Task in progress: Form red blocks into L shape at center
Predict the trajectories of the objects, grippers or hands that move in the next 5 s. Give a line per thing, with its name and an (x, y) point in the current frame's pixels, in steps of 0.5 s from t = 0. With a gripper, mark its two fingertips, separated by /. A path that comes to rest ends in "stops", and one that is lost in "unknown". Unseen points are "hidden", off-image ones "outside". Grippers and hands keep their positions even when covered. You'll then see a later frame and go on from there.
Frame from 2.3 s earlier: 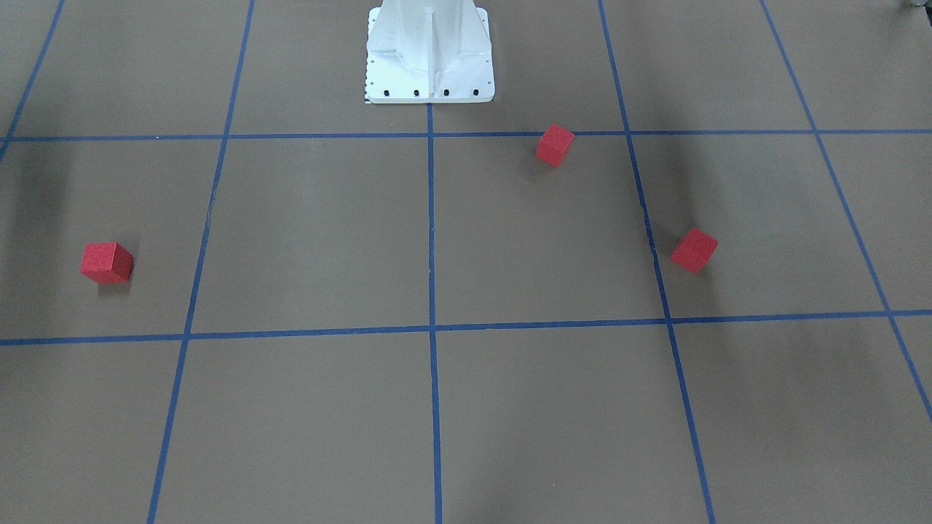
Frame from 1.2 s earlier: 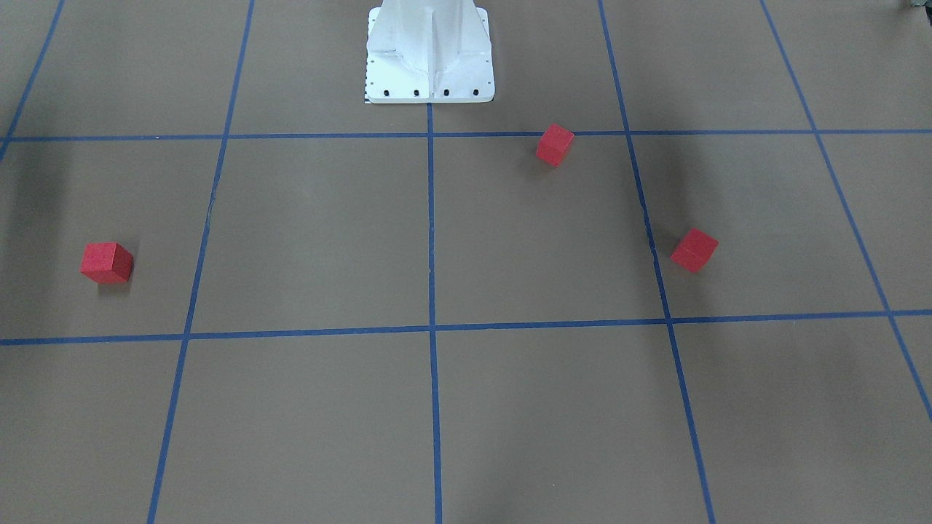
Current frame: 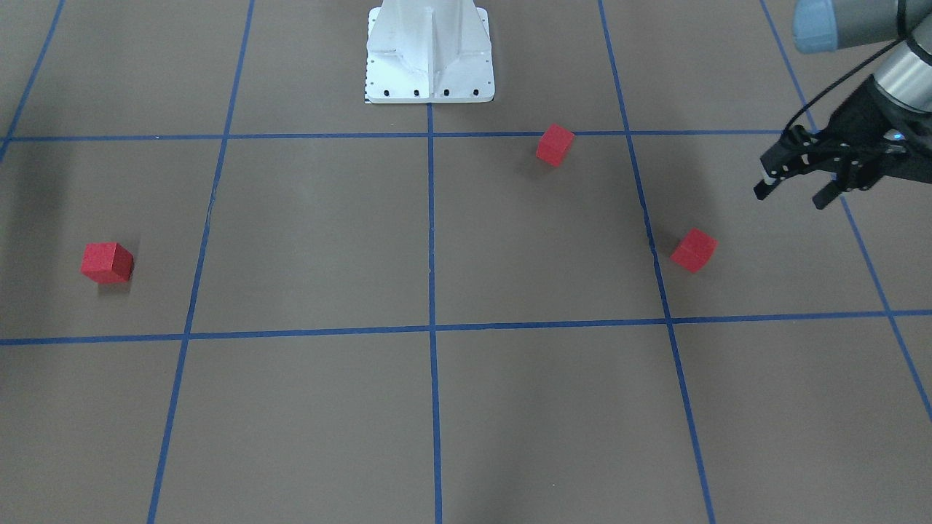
robot's left gripper: (740, 181)/(688, 175) (670, 168)/(628, 181) (623, 146)/(588, 171) (591, 128)/(560, 155) (585, 128)/(555, 156) (578, 130)/(547, 157) (571, 138)/(541, 165) (570, 138)/(540, 166) (576, 137)/(548, 163) (586, 122)/(556, 151) (584, 122)/(554, 151)

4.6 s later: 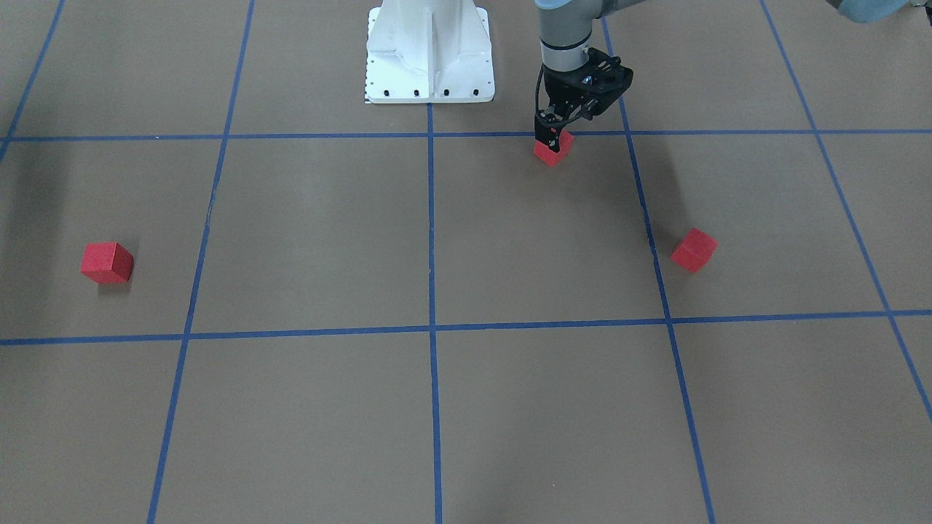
red block: (552, 147) (552, 147) (552, 147) (553, 147) (553, 147) (552, 146) (540, 154) (501, 185) (461, 227) (433, 258) (432, 268)
robot's left gripper: (587, 121)/(556, 151) (583, 122)/(553, 151) (580, 126)/(550, 154) (576, 130)/(546, 157) (572, 135)/(547, 158) (565, 138)/(547, 155) (556, 146)/(534, 160) (514, 188)/(484, 196) (476, 238)/(445, 243) (443, 268)/(411, 272) (443, 286)/(411, 288)

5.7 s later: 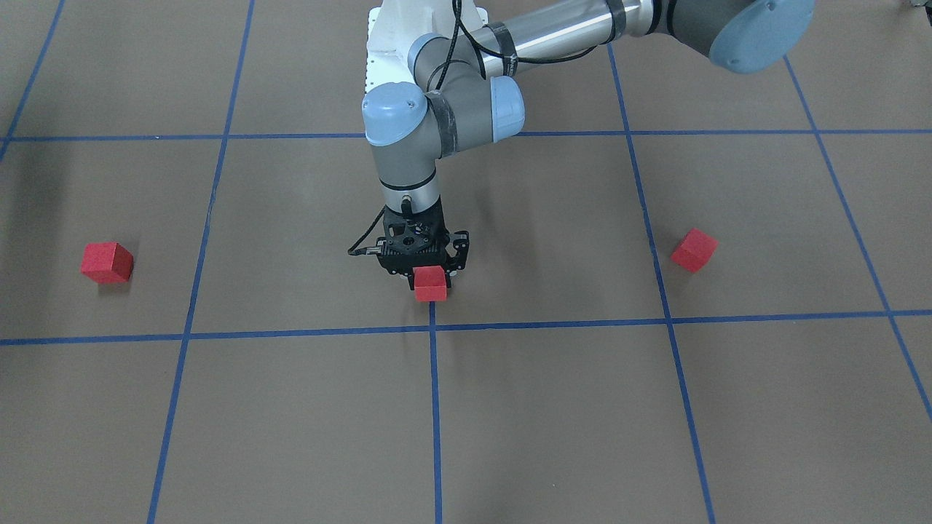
red block: (106, 263) (106, 263) (106, 263) (106, 263) (106, 263) (106, 263) (106, 263) (123, 265) (146, 267) (173, 268) (268, 250)
robot's left gripper: (448, 285)/(417, 287) (449, 284)/(418, 286) (462, 282)/(410, 286) (504, 300)/(444, 306) (636, 311)/(577, 320) (677, 308)/(618, 316) (678, 306)/(619, 314) (678, 305)/(619, 313) (678, 301)/(618, 308) (736, 286)/(677, 288) (825, 273)/(765, 272)
robot's right gripper: outside outside outside outside (31, 252)/outside (101, 261)/(43, 273) (128, 259)/(74, 270) (129, 257)/(77, 267) (127, 261)/(96, 267) (187, 264)/(154, 271) (353, 220)/(320, 227)

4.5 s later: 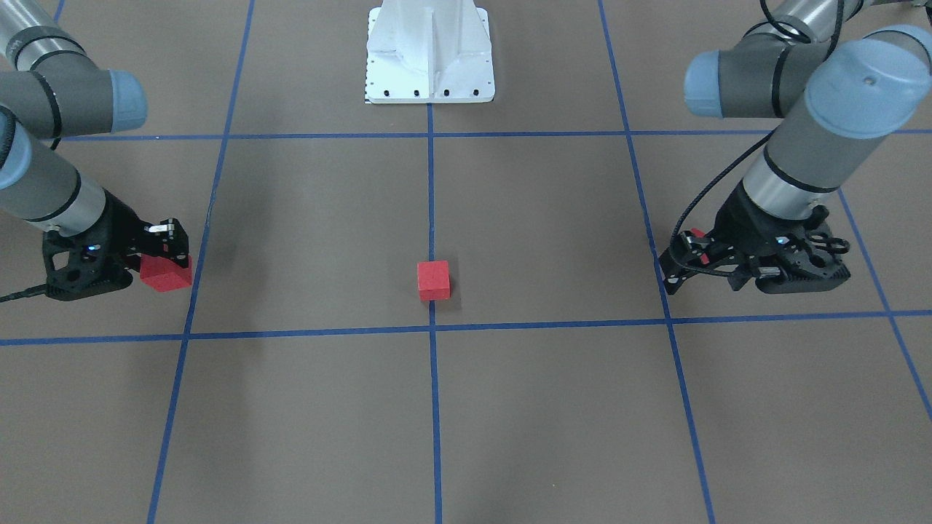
red block: (166, 269) (261, 252) (356, 234) (448, 217) (442, 228) (437, 239) (432, 247) (432, 250) (431, 253) stops
robot's left gripper: (728, 287)/(668, 290) (822, 273)/(762, 272) (840, 269)/(782, 270) stops
robot's right gripper: (177, 265)/(145, 272) (339, 224)/(307, 232) (446, 197)/(416, 203) (463, 217)/(434, 219) (456, 227)/(427, 228) (448, 241)/(419, 243) (449, 251)/(420, 252) (449, 253)/(420, 254) (448, 254)/(419, 255) (446, 258)/(414, 259) (456, 256)/(407, 259)

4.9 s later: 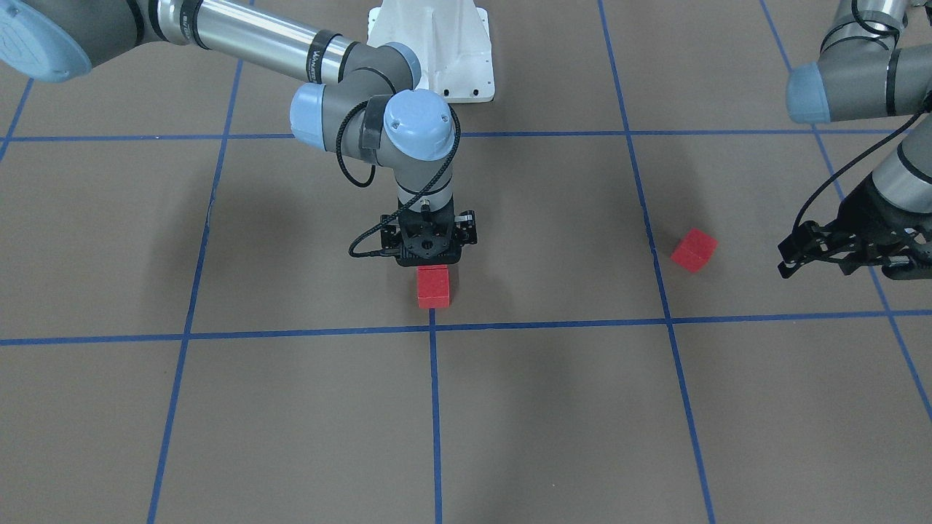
robot's left gripper: (841, 271)/(784, 273) (844, 268)/(787, 271) (811, 256)/(762, 261) (752, 247)/(705, 251) (750, 233)/(711, 248) (739, 231)/(708, 257) (713, 232)/(682, 259) (717, 231)/(686, 259) (717, 234)/(687, 262) (719, 238)/(689, 267) (721, 244)/(693, 272)
robot's right gripper: (451, 258)/(411, 260) (459, 258)/(406, 262) (423, 269)/(364, 273) (348, 296)/(284, 302) (329, 303)/(265, 309) (326, 304)/(262, 310) (323, 305)/(259, 311) (322, 306)/(258, 312) stops

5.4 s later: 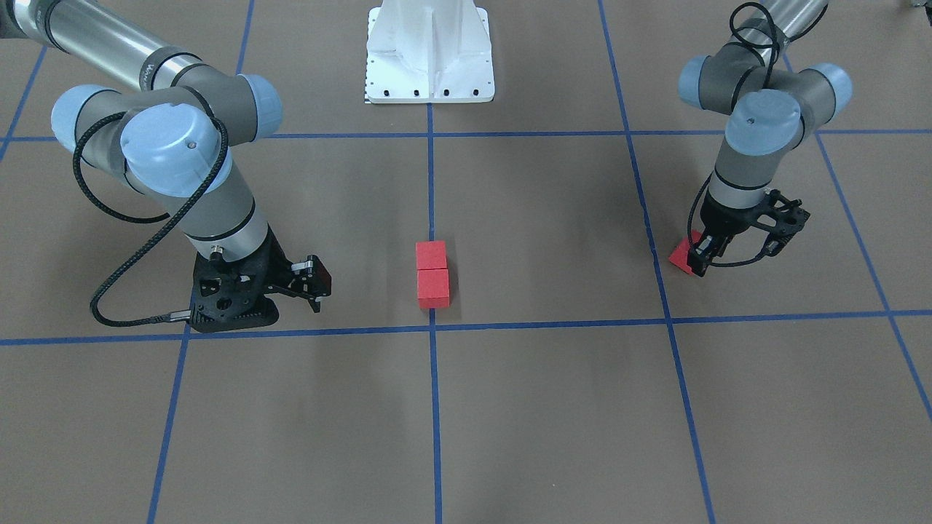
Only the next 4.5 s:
red block: (690, 255) (663, 258) (636, 261) (576, 282) (539, 291) (502, 300) (485, 296) (473, 290) (461, 285) (461, 285)
robot's left gripper: (716, 256)/(699, 274) (705, 259)/(688, 278) (667, 262)/(651, 285) (596, 280)/(588, 309) (558, 281)/(558, 312) (524, 282)/(528, 312) (499, 279)/(502, 308) (487, 271)/(489, 300) (481, 267)/(482, 296) (482, 268)/(482, 296)
robot's right gripper: (315, 309)/(252, 317) (316, 307)/(254, 315) (292, 313)/(229, 318) (250, 322)/(185, 329) (245, 314)/(179, 322) stops

